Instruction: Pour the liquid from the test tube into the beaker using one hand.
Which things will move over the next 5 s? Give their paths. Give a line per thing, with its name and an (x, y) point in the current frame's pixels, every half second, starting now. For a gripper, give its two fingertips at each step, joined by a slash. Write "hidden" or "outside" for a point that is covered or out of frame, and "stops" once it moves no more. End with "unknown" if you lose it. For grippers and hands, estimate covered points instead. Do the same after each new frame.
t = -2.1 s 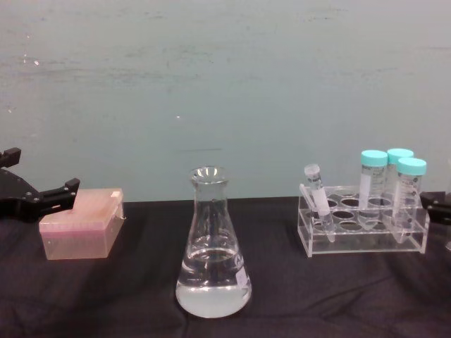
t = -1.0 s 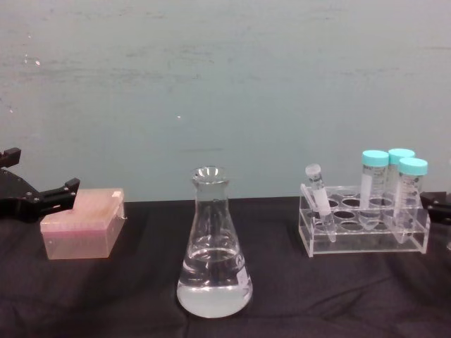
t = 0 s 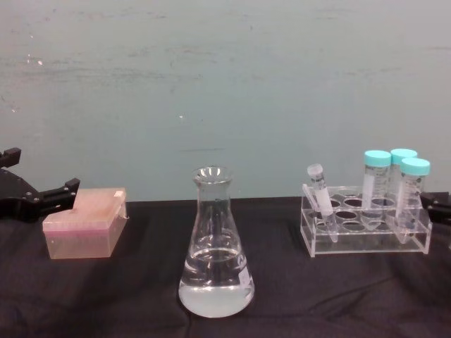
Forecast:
right gripper: (424, 198)/(450, 162) (416, 195)/(450, 159) (409, 192)/(450, 156) (369, 187)/(412, 151) (321, 181)/(362, 144) (298, 187)/(337, 150) (290, 199)/(327, 162) (293, 202)/(330, 164) (298, 195)/(325, 169) (303, 190)/(323, 173) (307, 186)/(321, 176)

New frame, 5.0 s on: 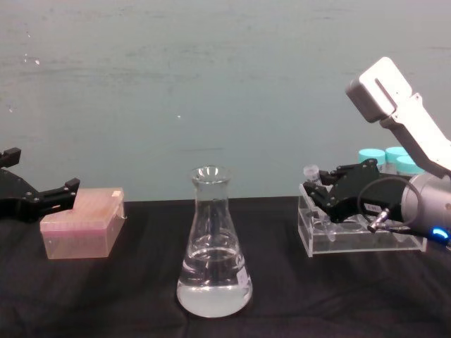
small clear test tube: (321, 204) (326, 201) (328, 193) (320, 165) (299, 125) (265, 137) (257, 139) (253, 136) stops
right gripper: (307, 186)/(321, 176) (312, 184)/(328, 174) (314, 176)/(330, 167) (308, 148)/(323, 139) (287, 108)/(304, 97) (248, 126)/(262, 109) (238, 136)/(246, 115) (232, 137)/(238, 115) (228, 140)/(233, 118) (227, 143)/(231, 120) (227, 146)/(229, 123)

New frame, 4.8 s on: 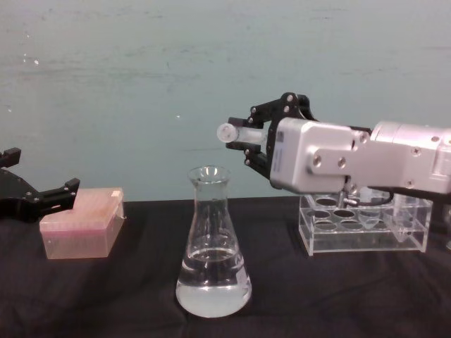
small clear test tube: (251, 136) (248, 137) (248, 138) (246, 138) (245, 136) (245, 135) (245, 135) (244, 134) (258, 118) (275, 98) (316, 123)
right gripper: (228, 145)/(230, 122) (225, 149)/(226, 125) (225, 152)/(226, 129) (224, 154)/(224, 131) (224, 153)/(223, 130) (225, 153)/(223, 131) (227, 156)/(223, 135) (227, 158)/(222, 137) (239, 128)/(242, 107) (255, 91)/(266, 70) (301, 106)/(319, 94)

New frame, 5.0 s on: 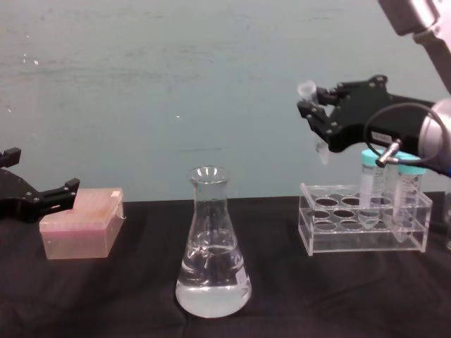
small clear test tube: (316, 123) (330, 152) (330, 160) (331, 170) (332, 180) (332, 185) (328, 201) stops
right gripper: (301, 106)/(319, 94) (319, 132)/(337, 123) (321, 140)/(338, 132) (322, 149)/(339, 142) (323, 159)/(340, 152) (323, 164)/(339, 157) (317, 168)/(339, 155) (309, 172)/(347, 151) (307, 174)/(350, 150) stops

